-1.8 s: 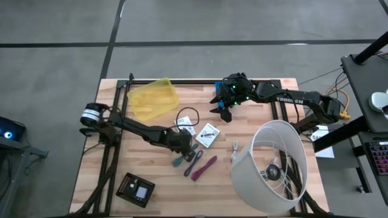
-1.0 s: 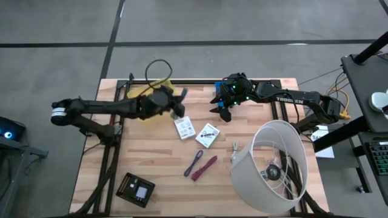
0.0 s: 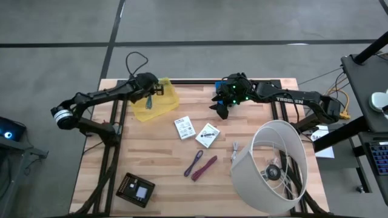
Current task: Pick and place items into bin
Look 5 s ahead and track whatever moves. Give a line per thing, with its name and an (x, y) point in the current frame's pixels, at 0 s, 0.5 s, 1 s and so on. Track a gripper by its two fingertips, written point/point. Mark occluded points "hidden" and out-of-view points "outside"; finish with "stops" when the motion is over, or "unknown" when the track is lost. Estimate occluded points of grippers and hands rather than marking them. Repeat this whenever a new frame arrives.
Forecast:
robot's left gripper: (151, 87)/(151, 87) (147, 93)/(147, 93) (146, 93)/(147, 93) (153, 92)/(159, 92) (184, 87)/(184, 91) (188, 105)/(190, 109) (189, 117)/(191, 121) (200, 137)/(203, 143) (197, 157)/(199, 162) (194, 160)/(197, 165) (191, 160)/(193, 163)
robot's right gripper: (209, 108)/(211, 101) (209, 108)/(211, 101) (209, 108)/(211, 101) (209, 108)/(211, 101) (212, 110)/(213, 103) (216, 114)/(218, 107) (216, 114)/(217, 107) (217, 114)/(218, 107) stops

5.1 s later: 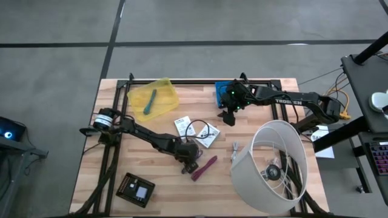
dark purple coiled cable: (192, 162) (190, 159) (183, 128) hidden (153, 96) (151, 98) (149, 99) stops
robot's left gripper: (191, 161)/(192, 163) (192, 159)/(192, 159) (190, 118)/(190, 118) (166, 93)/(166, 93) (153, 89)/(153, 89) (146, 98)/(146, 98) (147, 96)/(148, 97) (154, 97)/(159, 100) (191, 107)/(193, 112) (200, 146)/(201, 151) (208, 163)/(210, 168)

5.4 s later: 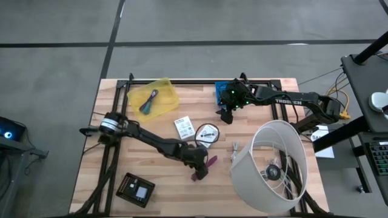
maroon coiled cable: (204, 168) (204, 168) (203, 168) (193, 154) (177, 128) (152, 96) (142, 92) (145, 98) stops
robot's left gripper: (205, 164)/(207, 169) (204, 165)/(207, 170) (203, 168)/(203, 168) (200, 164)/(200, 164) (178, 120)/(179, 120) (158, 91)/(159, 91) (143, 90)/(144, 90) (145, 91)/(148, 93) (156, 77)/(161, 81) (156, 64)/(160, 69) (157, 66)/(161, 71)
robot's right gripper: (216, 113)/(217, 106) (216, 113)/(217, 106) (216, 113)/(217, 106) (216, 113)/(217, 106) (216, 113)/(217, 106) (215, 112)/(217, 105) (215, 111)/(218, 105) (215, 111)/(218, 105) (214, 112)/(217, 106) (224, 126)/(221, 118) (236, 137)/(231, 131)

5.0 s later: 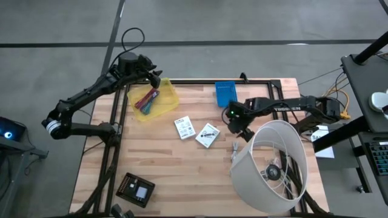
white coiled cable: (235, 151) (235, 151) (235, 151) (231, 146) (227, 140) (220, 124) (213, 107) (207, 90) (207, 90) (196, 90) (182, 90)
robot's left gripper: (157, 66)/(161, 71) (157, 66)/(161, 71) (157, 66)/(161, 71) (157, 67)/(162, 70) (157, 66)/(162, 70) (165, 73)/(169, 77) (188, 81)/(187, 87) (203, 83)/(201, 89) (207, 83)/(205, 90) (207, 86)/(207, 86) (193, 82)/(193, 83)
robot's right gripper: (236, 137)/(231, 131) (239, 145)/(233, 139) (238, 148)/(232, 143) (241, 149)/(236, 146) (227, 142)/(227, 142) (207, 109)/(207, 109) (205, 95)/(205, 95) (204, 96)/(205, 96) (204, 97)/(204, 96) (204, 97)/(204, 96) (204, 106)/(205, 103)

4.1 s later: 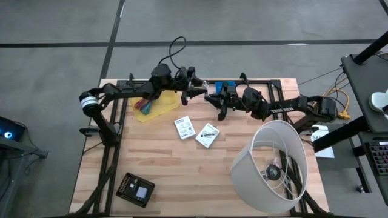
white coiled cable: (207, 90) (193, 90) (179, 90) (165, 90) (163, 96) stops
robot's left gripper: (207, 84)/(206, 89) (206, 84)/(206, 85) (186, 85)/(186, 86) (167, 88)/(167, 88) stops
robot's right gripper: (204, 97)/(204, 96) (204, 98)/(204, 96) (204, 106)/(205, 103) (204, 106)/(205, 103) (204, 106)/(205, 103) (203, 121)/(202, 115) (211, 130)/(209, 125) (212, 135)/(210, 132) (202, 133)/(200, 129) (204, 133)/(201, 129) (207, 135)/(202, 131)

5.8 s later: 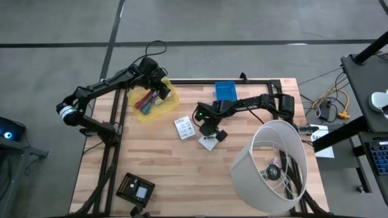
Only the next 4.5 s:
white box with adapter picture: (210, 139) (208, 127) (206, 116) (211, 96) (217, 87) (224, 90) (227, 91) (227, 94) stops
robot's right gripper: (207, 135)/(207, 135) (204, 126)/(204, 126) (205, 111)/(205, 111) (210, 91)/(210, 90) (221, 81)/(221, 81) (232, 87)/(233, 87) (233, 86)/(233, 86) (230, 88)/(233, 87) (214, 87)/(217, 85) (189, 110)/(188, 106)

